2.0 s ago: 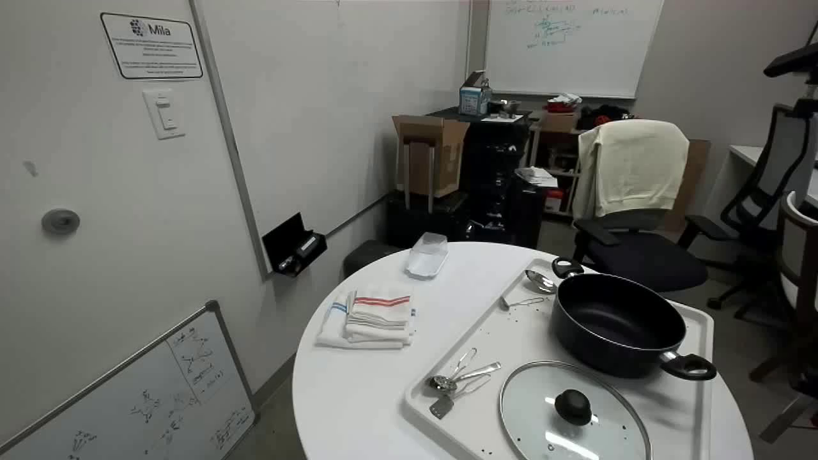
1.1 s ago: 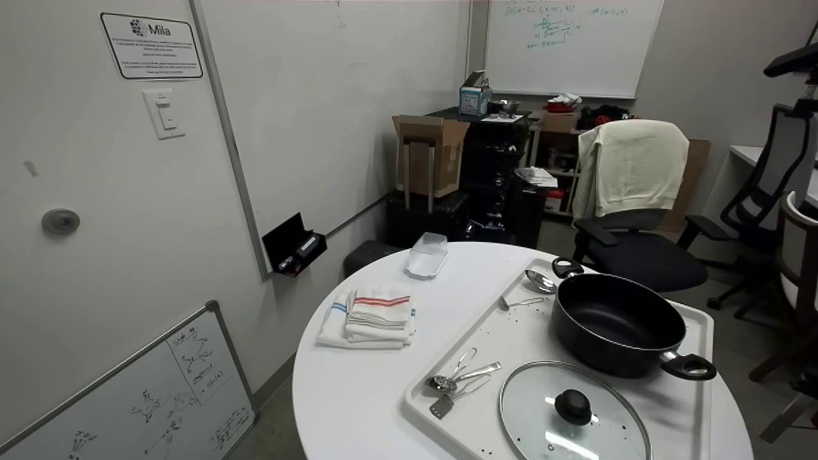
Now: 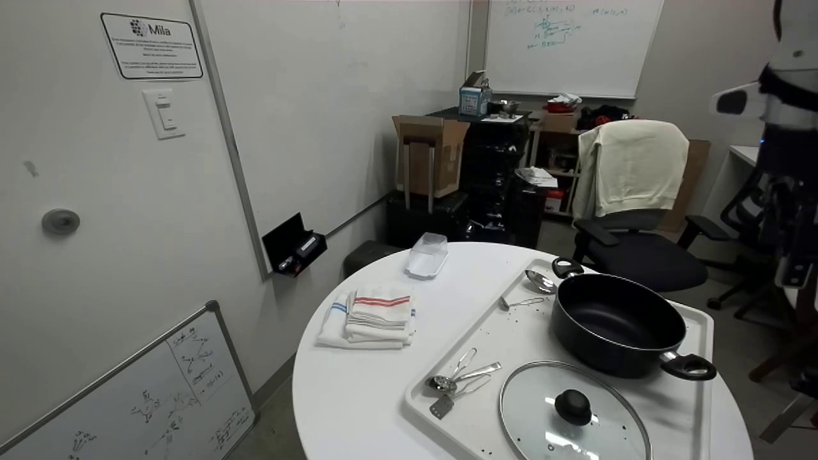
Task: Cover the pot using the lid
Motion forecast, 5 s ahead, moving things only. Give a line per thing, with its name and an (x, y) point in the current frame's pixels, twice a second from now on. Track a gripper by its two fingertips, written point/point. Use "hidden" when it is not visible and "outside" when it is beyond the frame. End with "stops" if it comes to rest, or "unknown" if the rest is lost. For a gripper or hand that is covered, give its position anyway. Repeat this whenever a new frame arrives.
gripper: (766, 243)/(781, 282) (704, 293)/(726, 339) (653, 323)/(675, 368) (620, 352)/(639, 399) (589, 364)/(604, 411) (580, 375)/(594, 421) (575, 382)/(588, 429) (570, 388)/(580, 426) (566, 390)/(572, 415) stops

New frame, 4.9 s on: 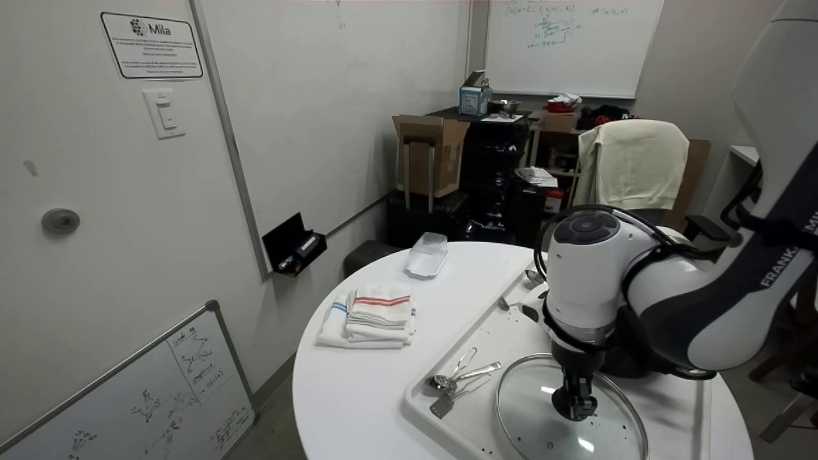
glass lid with black knob: (571, 413) (579, 407) (598, 402) (621, 389) (638, 356) (649, 329) (643, 319) (634, 313) (626, 308) stops
gripper: (568, 388)/(575, 413) (574, 378)/(582, 403) (590, 370)/(601, 396) (613, 353)/(625, 379) (634, 323)/(640, 344) (649, 301)/(649, 317) (660, 287)/(655, 300) (648, 280)/(640, 291) (632, 288)/(622, 298) (623, 290)/(610, 298) (631, 292)/(618, 298)

